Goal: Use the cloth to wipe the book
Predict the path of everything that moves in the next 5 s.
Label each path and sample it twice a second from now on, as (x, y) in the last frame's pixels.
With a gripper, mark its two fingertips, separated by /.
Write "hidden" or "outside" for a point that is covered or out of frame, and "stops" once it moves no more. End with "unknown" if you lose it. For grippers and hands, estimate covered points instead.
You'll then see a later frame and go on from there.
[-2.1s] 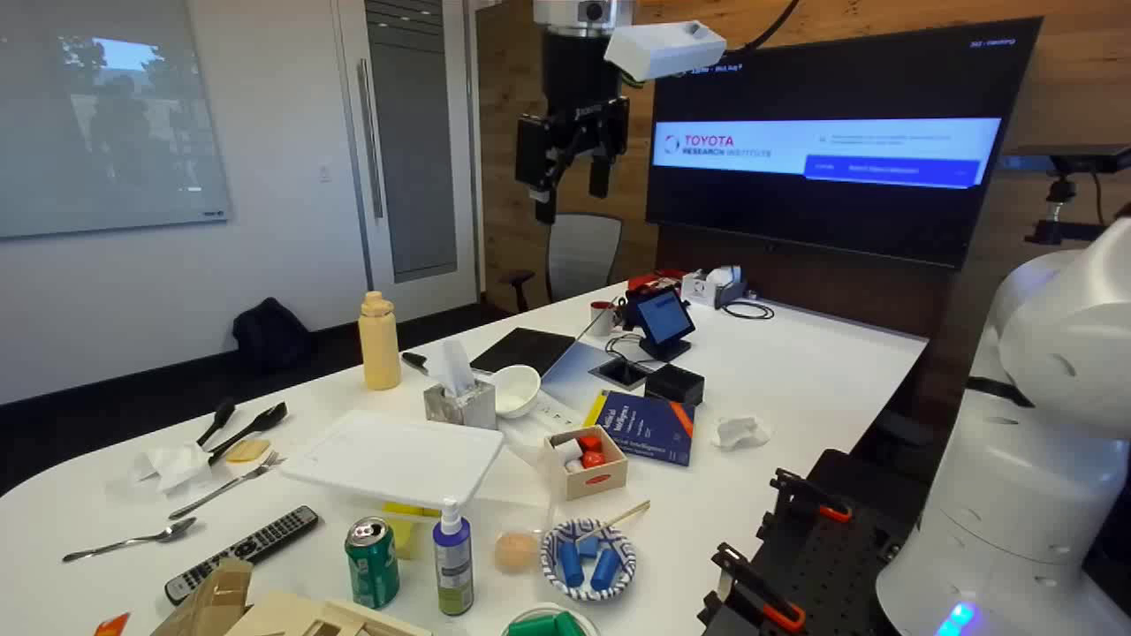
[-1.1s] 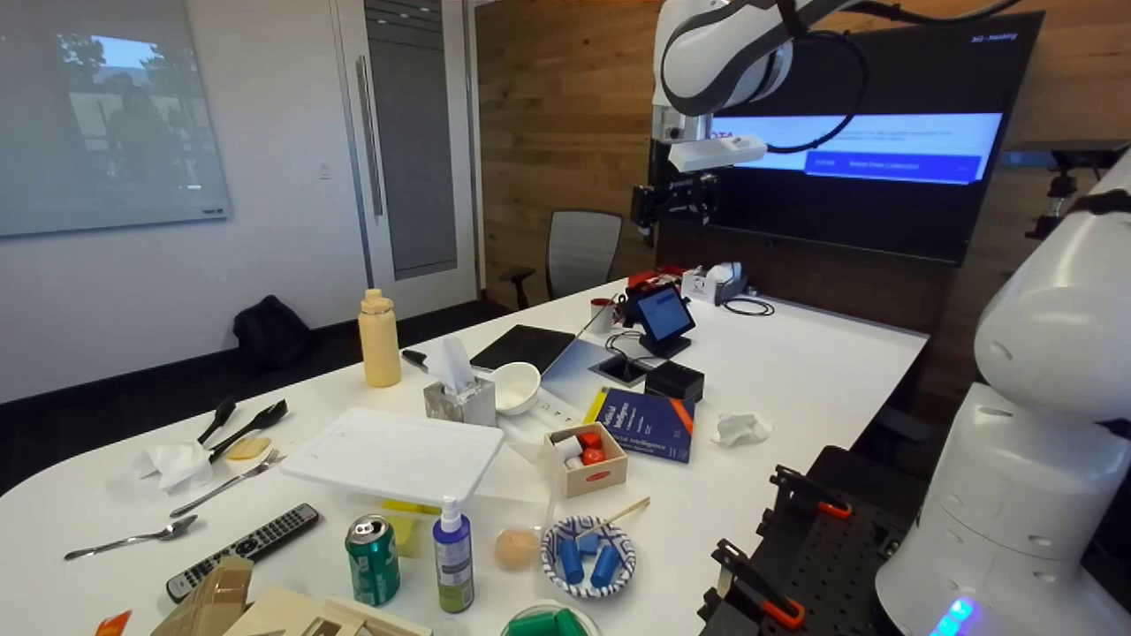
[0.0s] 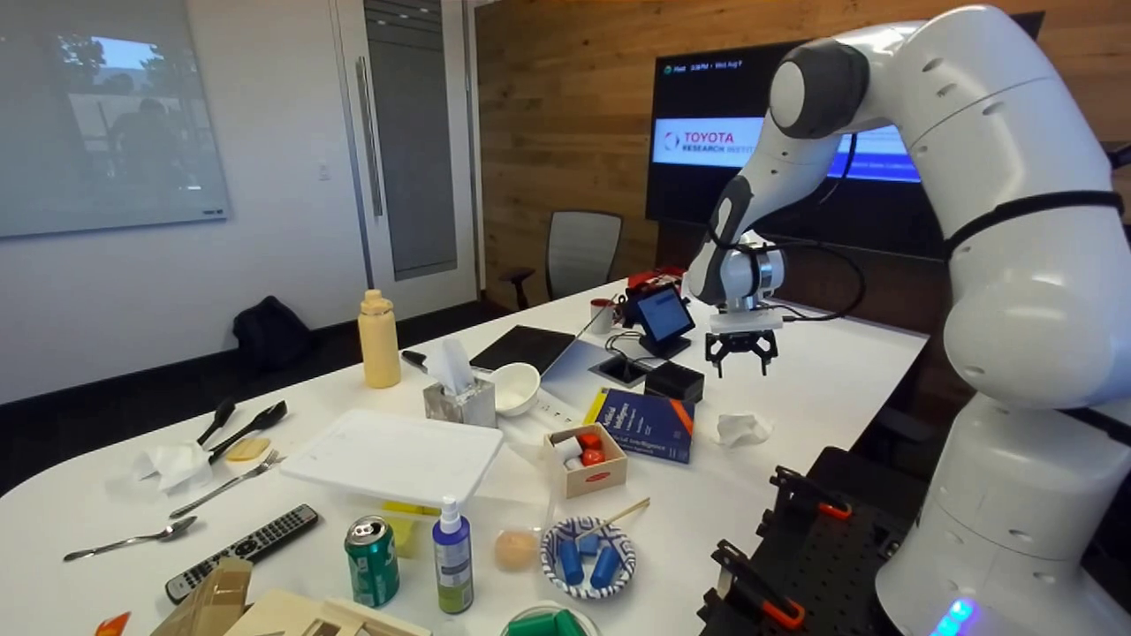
crumpled white cloth: (740, 431) (740, 431) (742, 431) (747, 432) (750, 422) (717, 380) (650, 355) (644, 362) (643, 387) (629, 397) (620, 397)
gripper: (763, 374)/(723, 377) (763, 398)/(725, 400) (770, 421)/(733, 422) (757, 424)/(741, 424) (761, 426)/(760, 426) (718, 364)/(718, 364) (650, 345)/(649, 345) (646, 353)/(645, 353) (647, 381)/(647, 381) (630, 392)/(629, 392) (618, 393)/(617, 392)

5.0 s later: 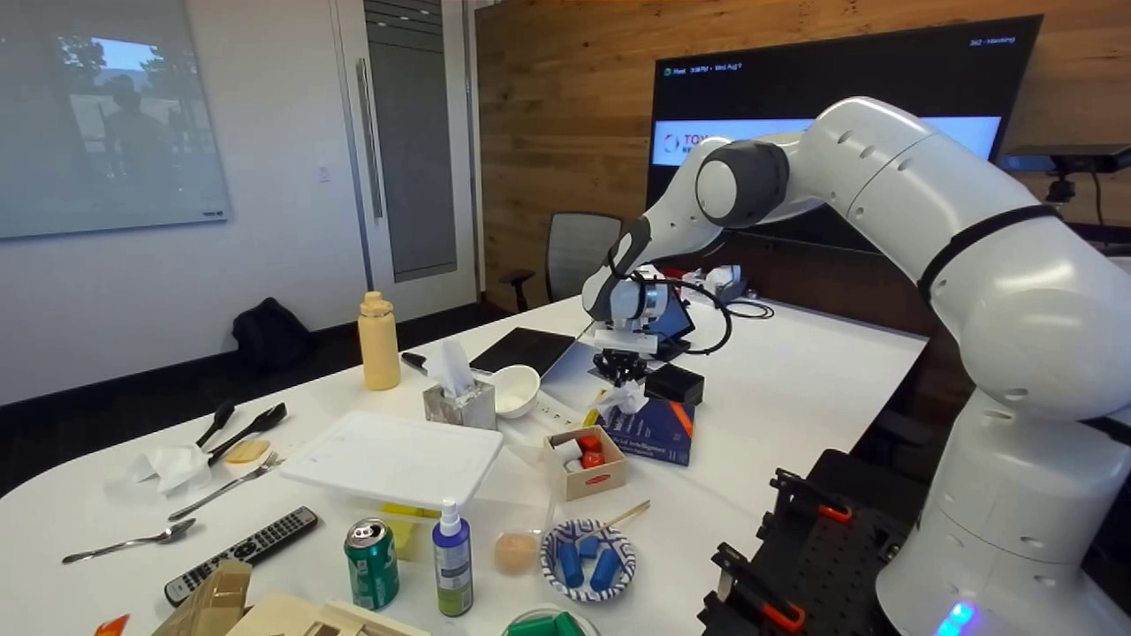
crumpled white cloth: (620, 397) (632, 402) (629, 412) (626, 415) (637, 408) (647, 416) (645, 431) (656, 422) (666, 413) (669, 424) (665, 433)
gripper: (618, 393)/(617, 392) (636, 396)/(636, 396) (628, 415)/(627, 415) (622, 413)/(621, 413) (642, 403)/(641, 403) (647, 414)/(646, 414) (644, 429)/(643, 429) (642, 416)/(641, 416) (669, 408)/(668, 408) (669, 419)/(669, 419) (664, 435)/(663, 435)

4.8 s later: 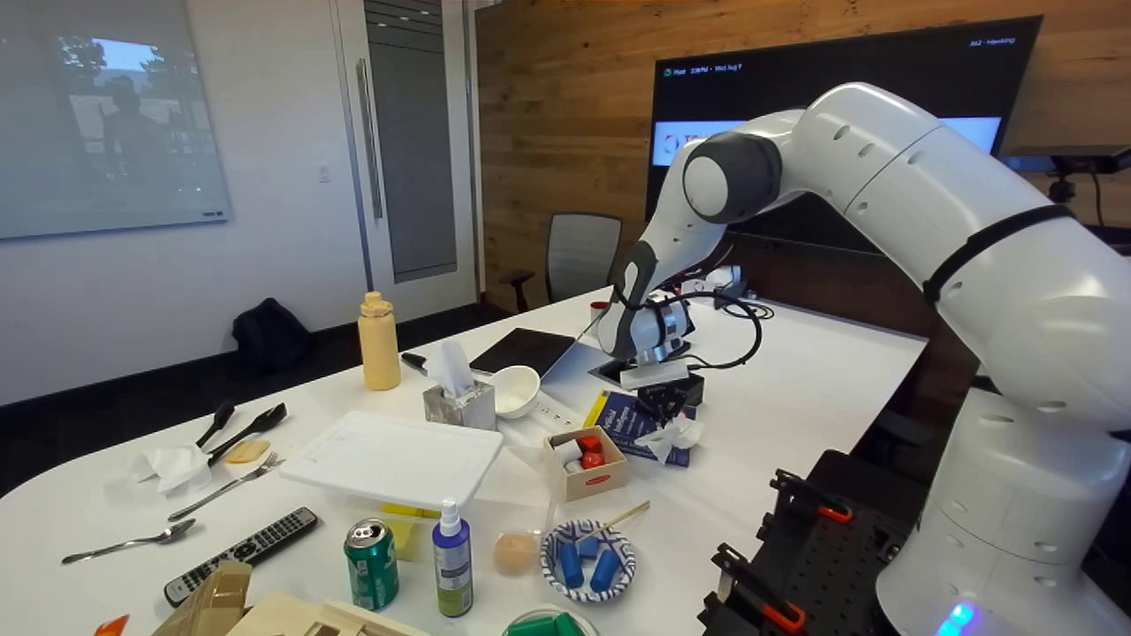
crumpled white cloth: (670, 435) (658, 431) (647, 428) (639, 425) (631, 421) (621, 415) (610, 408) (633, 402) (672, 413) (694, 415) (716, 417)
gripper: (669, 433)/(668, 433) (655, 433)/(654, 433) (648, 419)/(648, 419) (653, 411)/(652, 411) (637, 415)/(636, 415) (609, 417)/(608, 417) (605, 406)/(604, 406) (633, 399)/(633, 399) (673, 408)/(672, 408) (695, 394)/(694, 394) (727, 389)/(726, 389)

